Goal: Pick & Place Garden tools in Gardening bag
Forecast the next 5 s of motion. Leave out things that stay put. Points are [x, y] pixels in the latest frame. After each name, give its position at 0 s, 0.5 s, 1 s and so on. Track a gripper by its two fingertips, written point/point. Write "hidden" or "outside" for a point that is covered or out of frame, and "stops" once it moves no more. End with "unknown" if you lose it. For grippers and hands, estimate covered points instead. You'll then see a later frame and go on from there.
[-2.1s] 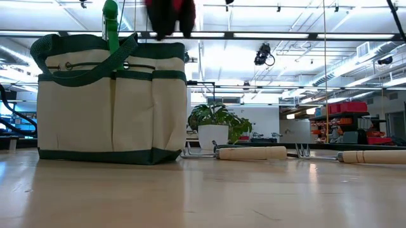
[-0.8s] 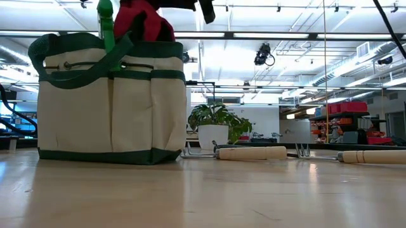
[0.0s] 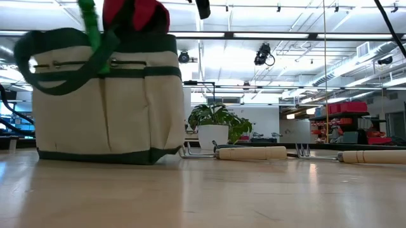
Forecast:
red and black gloves: [136, 18] [137, 30] [132, 30] [127, 30] [122, 30] [121, 32] [120, 35] [117, 37] [115, 37] [115, 35] [114, 33]
canvas gardening bag: [106, 98] [107, 98] [107, 98] [107, 98] [107, 98] [109, 99] [109, 99] [104, 98] [101, 97] [99, 96] [98, 96]
robot's left gripper: [86, 6]/outside [86, 6]/outside [86, 6]/outside [88, 6]/outside [88, 6]/outside [88, 6]/outside [88, 6]/outside [91, 7]/outside [96, 7]/outside [106, 8]/[96, 3] [112, 17]/[103, 13]
robot's right gripper: outside [135, 5]/[135, 5] [130, 10]/[130, 10] [129, 24]/[129, 24] [126, 20]/[126, 20] [129, 26]/[129, 26] [132, 34]/[132, 34] [126, 46]/[126, 46] [123, 37]/[125, 44] [124, 12]/[127, 32] [128, 20]/[132, 37]

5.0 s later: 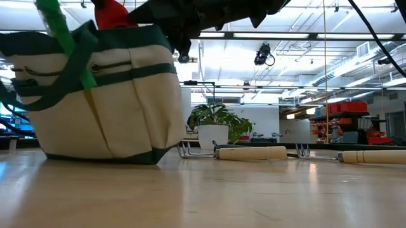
canvas gardening bag: [98, 96] [100, 96] [101, 96] [100, 96] [101, 96] [112, 97] [122, 98] [126, 99] stops
robot's left gripper: [112, 17]/[103, 13] [115, 1]/outside outside [123, 2]/outside [132, 17]/[130, 14] [112, 59]/[106, 57] [118, 58]/[113, 55] [114, 56]/[109, 54] [113, 39]/[109, 35] stops
robot's right gripper: [128, 19]/[132, 36] [131, 13]/[134, 31] [132, 20]/[137, 37] [131, 17]/[136, 34] [132, 14]/[136, 33] [147, 27]/[152, 43] [161, 50]/[167, 62] [220, 75]/[224, 84] [240, 108]/[245, 111] [233, 124]/[239, 126] [227, 145]/[234, 145]

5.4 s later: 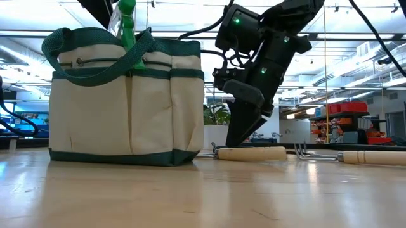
dark pruning shears: [255, 151] [257, 151] [257, 150] [247, 133] [224, 93] [185, 36] [159, 5] [151, 11] [145, 18] [138, 28] [133, 38]
robot's left gripper: [115, 38]/[111, 34] [115, 38]/[111, 34] [115, 38]/[111, 34] [115, 38]/[111, 34] [115, 38]/[111, 34] [113, 39]/[109, 36] [111, 40]/[107, 37] [104, 42]/[99, 40] [101, 40]/[96, 38] stops
robot's right gripper: [226, 149]/[233, 148] [239, 158]/[244, 155] [240, 158]/[243, 157] [229, 143]/[230, 143] [204, 93]/[205, 94] [167, 21]/[168, 22] outside outside outside [128, 16]/[129, 18] [120, 10]/[128, 27]

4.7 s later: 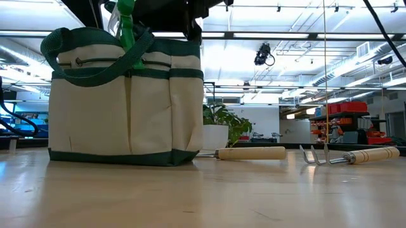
dark pruning shears: [135, 33] [131, 44] [130, 56] hidden hidden hidden hidden hidden hidden hidden hidden
robot's right gripper: [125, 18]/[129, 25] [119, 6]/[129, 25] [156, 7]/[160, 19] [247, 45]/[248, 54] [331, 74]/[328, 77] [360, 110]/[355, 109] [379, 144]/[372, 141] [377, 157]/[367, 150] [361, 157]/[352, 150] [370, 172]/[358, 164] [368, 172]/[366, 171]

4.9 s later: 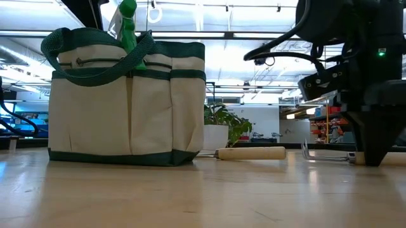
wooden-handled hand rake: [360, 157] [348, 136] [254, 30] [199, 1] [166, 13] [156, 23] [146, 34] [136, 44] hidden hidden hidden
robot's right gripper: [370, 173]/[365, 170] [340, 145]/[339, 144] [248, 34]/[248, 36] outside [162, 8]/[163, 11] [157, 45]/[158, 48] [147, 45]/[151, 54] [132, 6]/[138, 22] [141, 10]/[146, 19] [203, 36]/[205, 41] [232, 94]/[235, 97]

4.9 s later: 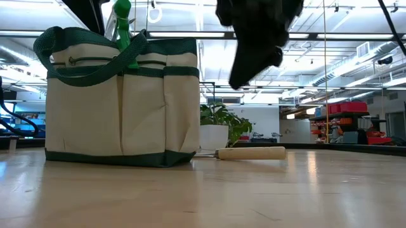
wooden-handled hand rake: [234, 153] [234, 153] [234, 153] [234, 153] [233, 153] [231, 153] [227, 134] [222, 103] [211, 67] [184, 13] [159, 8]
robot's left gripper: [102, 40]/[97, 37] [112, 35]/[107, 31] [120, 30]/[116, 25] stops
robot's right gripper: [228, 84]/[231, 88] [236, 124]/[240, 126] [237, 126]/[241, 128] [241, 134]/[245, 136] [238, 135]/[242, 137] [235, 150]/[240, 152] [232, 165]/[237, 166] [228, 142]/[231, 143] [211, 65]/[213, 68] [181, 2]/[183, 8] [156, 10]/[158, 16]

